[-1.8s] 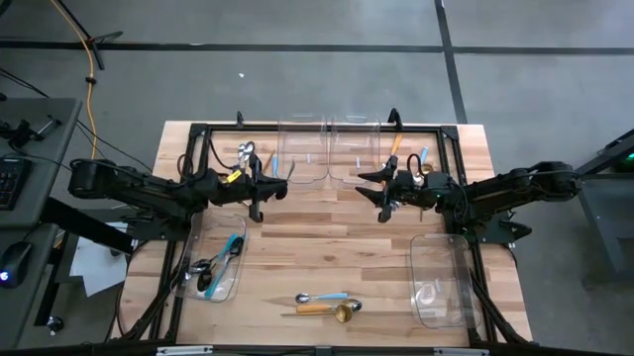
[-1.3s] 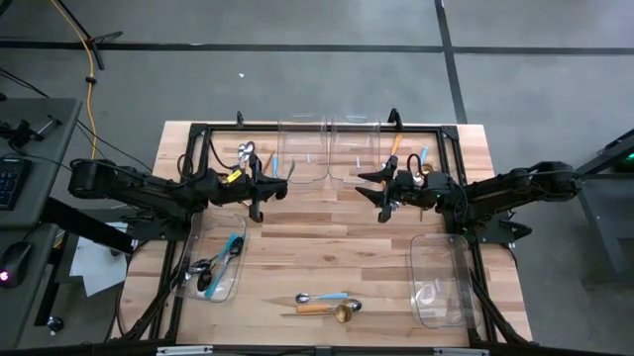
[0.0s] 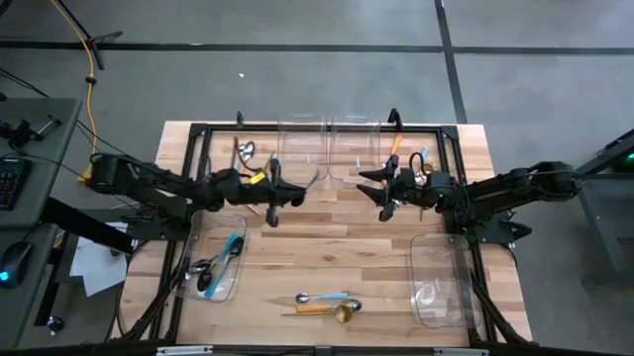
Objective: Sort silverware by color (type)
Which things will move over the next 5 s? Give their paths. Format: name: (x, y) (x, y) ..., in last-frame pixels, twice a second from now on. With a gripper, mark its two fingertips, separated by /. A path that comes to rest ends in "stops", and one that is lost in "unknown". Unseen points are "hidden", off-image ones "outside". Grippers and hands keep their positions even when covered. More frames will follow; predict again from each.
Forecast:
black spoon with teal handle: (304, 191) (299, 193) (260, 205) (226, 230) (218, 239) (216, 244) (214, 249) stops
robot's left gripper: (307, 190)/(307, 190) (304, 193)/(304, 193) (256, 208)/(256, 208) (212, 239)/(212, 239) (205, 255)/(205, 255) stops

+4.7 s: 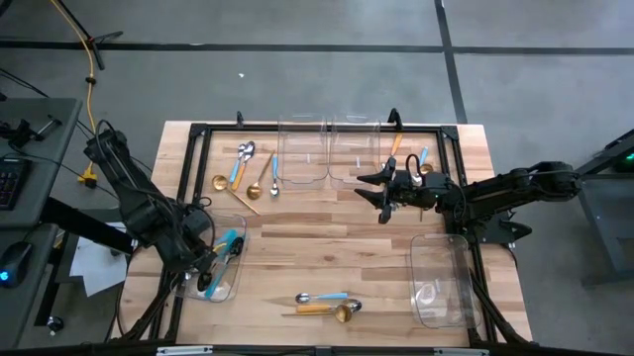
black spoon with teal handle: (215, 248) (221, 252) (222, 253) (222, 254) (223, 254) stops
robot's left gripper: (203, 251)/(203, 251) (207, 253)/(207, 253) (210, 255)/(210, 255) (211, 256)/(211, 256) (213, 257)/(213, 257) (215, 261)/(215, 261) (215, 261)/(215, 261) (212, 260)/(216, 263) (210, 259)/(216, 264) (211, 258)/(217, 264) (239, 200)/(244, 207)

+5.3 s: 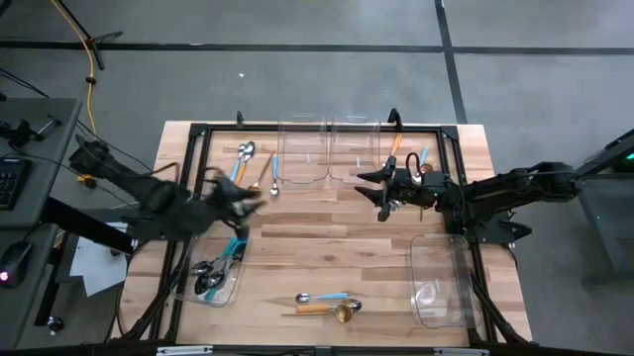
robot's left gripper: (262, 192)/(266, 200) (295, 174)/(296, 184) (283, 180)/(283, 189) stops
robot's right gripper: (355, 186)/(357, 175) (354, 186)/(356, 175) (354, 186)/(356, 175) (357, 174)/(361, 164) (357, 174)/(361, 164) (368, 161)/(375, 154) (392, 172)/(400, 167) (391, 190)/(399, 185) (385, 196)/(392, 190) (394, 205)/(401, 199) (398, 206)/(405, 200)

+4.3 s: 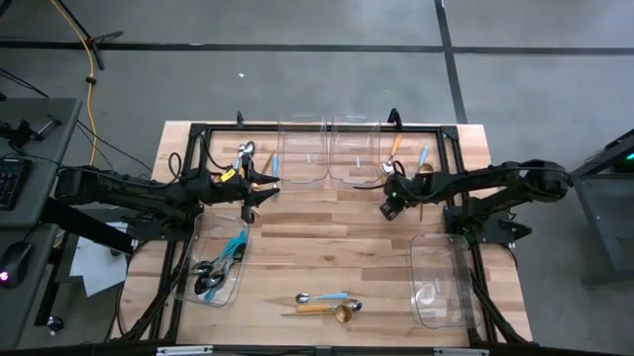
silver spoon with wooden handle: (393, 189) (395, 191) (397, 193) (398, 193) (398, 193) (399, 193) (400, 192) (404, 177) (395, 162) (372, 165) (368, 168)
robot's right gripper: (389, 202)/(396, 196) (399, 210)/(406, 204) (392, 201)/(399, 195) (397, 201)/(404, 195) (398, 200)/(406, 195) (402, 199)/(403, 198) (403, 199)/(403, 199) (410, 187)/(410, 186) (392, 161)/(392, 161) (369, 171)/(369, 171) (367, 173)/(367, 172)

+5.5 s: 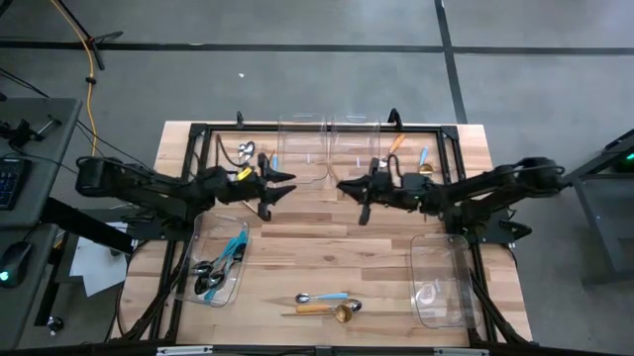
silver spoon with wooden handle: (336, 182) (318, 192) (316, 195) (315, 197) (313, 199) (313, 199) (304, 193) (293, 187) (289, 184) (290, 185) (291, 178)
robot's left gripper: (296, 177)/(296, 186) (312, 186)/(312, 195) (313, 186)/(312, 195) (313, 191)/(313, 200) (313, 191)/(313, 200) (313, 192)/(313, 195) (305, 183)/(305, 186) (288, 175)/(288, 178) (289, 179)/(289, 182) (290, 179)/(290, 182) (290, 174)/(291, 176)
robot's right gripper: (337, 185)/(337, 184) (318, 196)/(318, 195) (318, 201)/(318, 200) (317, 200)/(317, 200) (315, 203)/(315, 203) (315, 204)/(315, 202) (326, 198)/(328, 189) (344, 189)/(347, 180) (361, 181)/(365, 173) (376, 201)/(375, 193) (375, 200)/(375, 192)

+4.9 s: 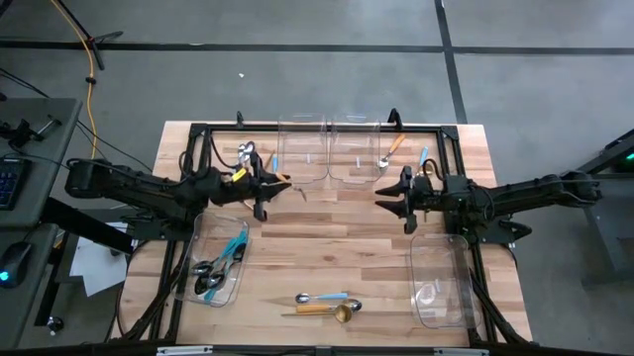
silver spoon with wooden handle: (290, 184) (296, 153) (302, 139) (303, 150) (300, 156) stops
robot's left gripper: (291, 178)/(291, 181) (299, 130)/(301, 132) (309, 129)/(311, 130) (305, 138)/(307, 139) (302, 144)/(305, 146) (302, 146)/(306, 147) (302, 145)/(306, 147) (302, 118)/(305, 121) (287, 169)/(287, 169) (281, 173)/(281, 173) (281, 173)/(281, 173)

